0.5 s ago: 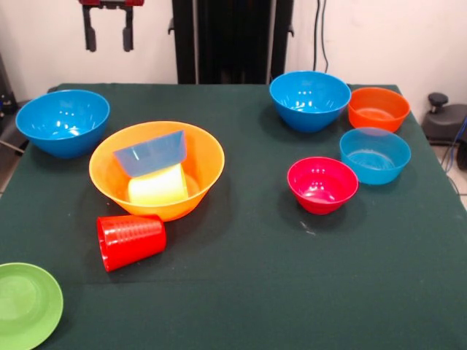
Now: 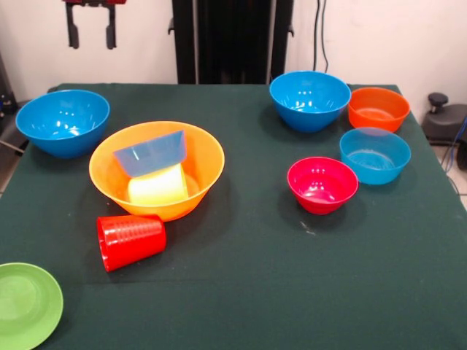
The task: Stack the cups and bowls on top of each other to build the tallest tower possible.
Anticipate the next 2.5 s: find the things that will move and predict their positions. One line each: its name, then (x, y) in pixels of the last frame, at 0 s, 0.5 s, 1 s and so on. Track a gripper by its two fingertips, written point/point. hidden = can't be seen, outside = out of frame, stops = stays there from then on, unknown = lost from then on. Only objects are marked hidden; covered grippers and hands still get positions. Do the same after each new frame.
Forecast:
robot gripper: (74, 47)/(111, 48) (62, 61)/(97, 61) (66, 74)/(100, 74) (73, 85)/(106, 83) stops

